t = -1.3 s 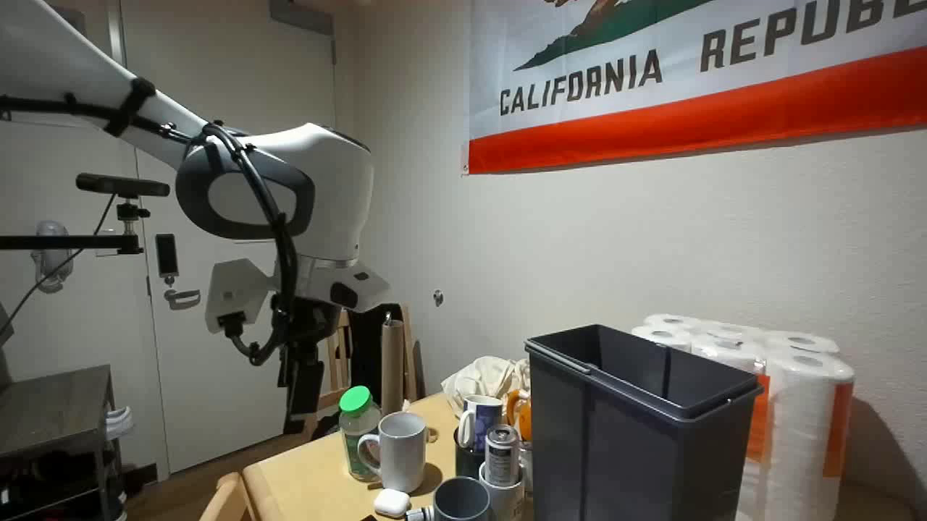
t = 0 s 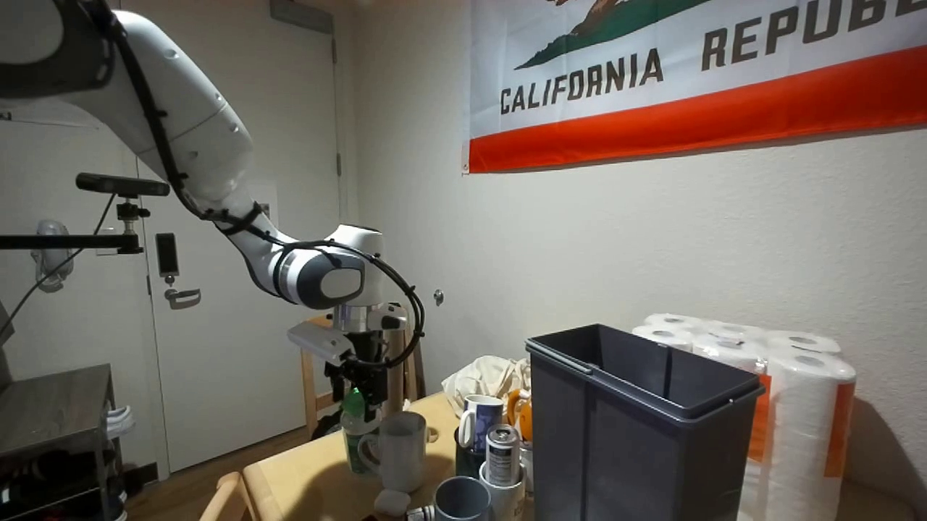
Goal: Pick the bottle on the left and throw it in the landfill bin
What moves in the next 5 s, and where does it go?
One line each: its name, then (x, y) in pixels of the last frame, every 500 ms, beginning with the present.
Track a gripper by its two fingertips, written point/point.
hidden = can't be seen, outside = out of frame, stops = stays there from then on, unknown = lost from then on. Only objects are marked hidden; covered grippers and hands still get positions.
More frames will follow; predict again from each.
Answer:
clear plastic bottle with green label: (362, 437) (367, 434) (361, 435) (363, 433) (336, 427) (351, 362) (429, 307) (504, 282) (565, 315) (607, 341) (627, 358)
green bottle cap: (355, 399) (352, 394) (293, 452) hidden hidden hidden hidden hidden hidden hidden hidden
gripper: (370, 418)/(341, 401) (380, 414)/(351, 397) (378, 416)/(355, 402) (379, 408)/(360, 398) (358, 399)/(339, 389) (370, 329)/(348, 322) (438, 261)/(415, 261) (510, 206)/(488, 213) (566, 220)/(547, 230) (590, 303)/(571, 304) (575, 290)/(549, 295)

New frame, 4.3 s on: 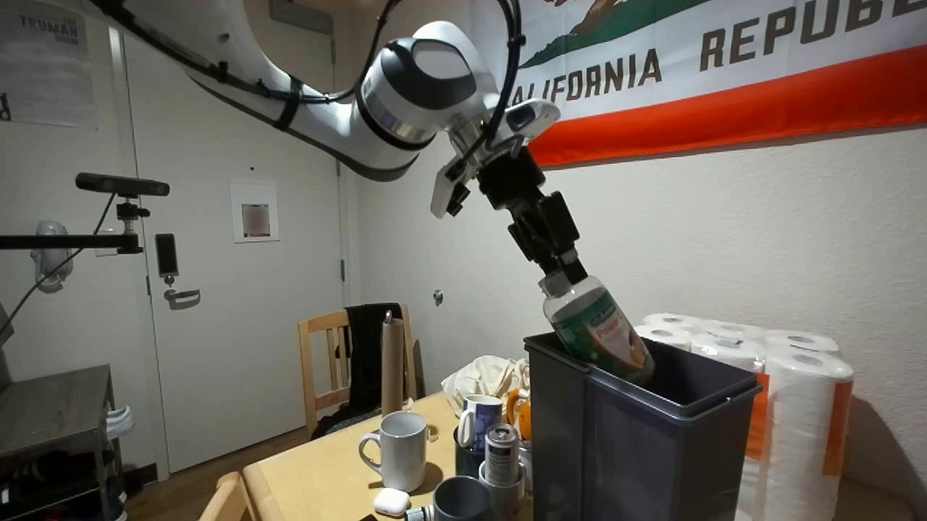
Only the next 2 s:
clear plastic bottle with green label: (598, 333) (618, 350) (637, 367) (645, 372) (643, 374)
gripper: (580, 279)/(562, 283) (589, 300)/(563, 302) (539, 281)/(516, 287) (458, 275)/(433, 281) (411, 281)/(378, 283)

